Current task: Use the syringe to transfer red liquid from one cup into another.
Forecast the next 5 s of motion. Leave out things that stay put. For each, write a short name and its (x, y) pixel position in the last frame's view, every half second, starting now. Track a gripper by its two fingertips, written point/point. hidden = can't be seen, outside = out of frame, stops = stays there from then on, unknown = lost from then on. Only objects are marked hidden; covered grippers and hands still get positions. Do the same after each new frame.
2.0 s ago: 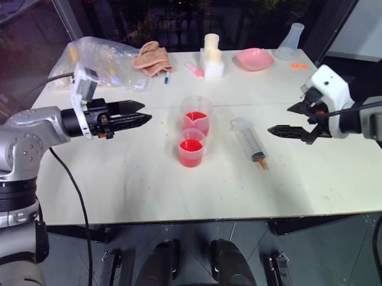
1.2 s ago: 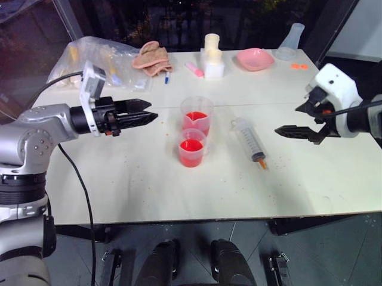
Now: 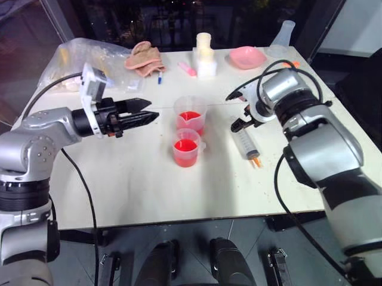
clear syringe with orange tip: (245, 141) (245, 141) (244, 141) (262, 18) (190, 43) (189, 80) (187, 90) (187, 97) (186, 101) stops
left gripper: (159, 114)/(152, 103) (155, 116)/(147, 105) (155, 110)/(146, 99) (147, 52)/(138, 42) (147, 35)/(139, 27) (152, 31)/(147, 26) (166, 53)/(160, 46) (178, 74)/(171, 65) (190, 82)/(180, 73) (191, 80)/(186, 76) (193, 77)/(187, 73)
right gripper: (232, 129)/(254, 117) (226, 135)/(248, 125) (229, 133)/(242, 126) (254, 0)/(272, 0) (181, 14)/(206, 18) (179, 66)/(201, 64) (177, 78)/(197, 75) (175, 85)/(195, 81) (174, 90)/(195, 86) stops

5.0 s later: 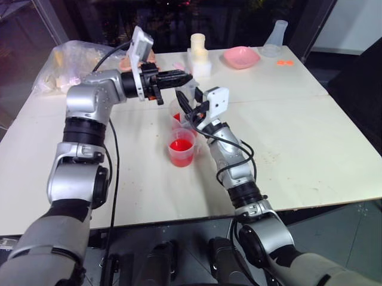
clear syringe with orange tip: (187, 101) (184, 100) (182, 96) (181, 88) (181, 80) (181, 75) (180, 78) (177, 101) (177, 100) (177, 102) (178, 104)
left gripper: (193, 77)/(187, 73) (189, 73)/(184, 69) (183, 71)/(177, 67) (174, 71)/(167, 64) (165, 70)/(157, 62) (157, 63)/(149, 54) (160, 49)/(153, 41) (165, 53)/(159, 45) (168, 62)/(164, 53) (176, 68)/(173, 58) (178, 69)/(176, 61)
right gripper: (176, 91)/(196, 87) (172, 90)/(192, 87) (170, 88)/(190, 85) (170, 83)/(191, 79) (170, 77)/(191, 72) (168, 71)/(192, 67) (165, 73)/(193, 70) (163, 96)/(187, 89) (162, 97)/(187, 89) (162, 101)/(186, 92) (164, 100)/(187, 91)

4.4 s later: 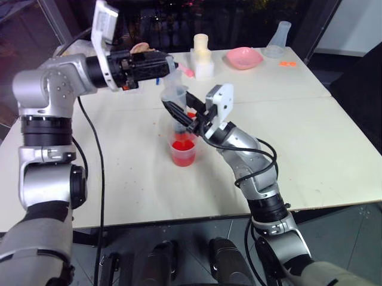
clear syringe with orange tip: (177, 102) (178, 103) (180, 105) (178, 106) (177, 106) (184, 97) (189, 85) (201, 76) (241, 86) (250, 136) (251, 140)
left gripper: (175, 67)/(173, 57) (178, 68)/(176, 60) (180, 69)/(179, 64) (180, 72)/(179, 67) (179, 73)/(178, 68) (182, 78)/(178, 70) (162, 76)/(156, 68) (158, 98)/(153, 90) (172, 131)/(168, 119) (172, 138)/(169, 125) (171, 141)/(168, 128)
right gripper: (162, 101)/(186, 92) (163, 100)/(187, 91) (165, 99)/(188, 90) (163, 97)/(187, 89) (161, 95)/(186, 87) (169, 85)/(194, 79) (174, 71)/(200, 66) (185, 60)/(212, 55) (226, 71)/(245, 65) (234, 128)/(250, 121) (230, 133)/(253, 123)

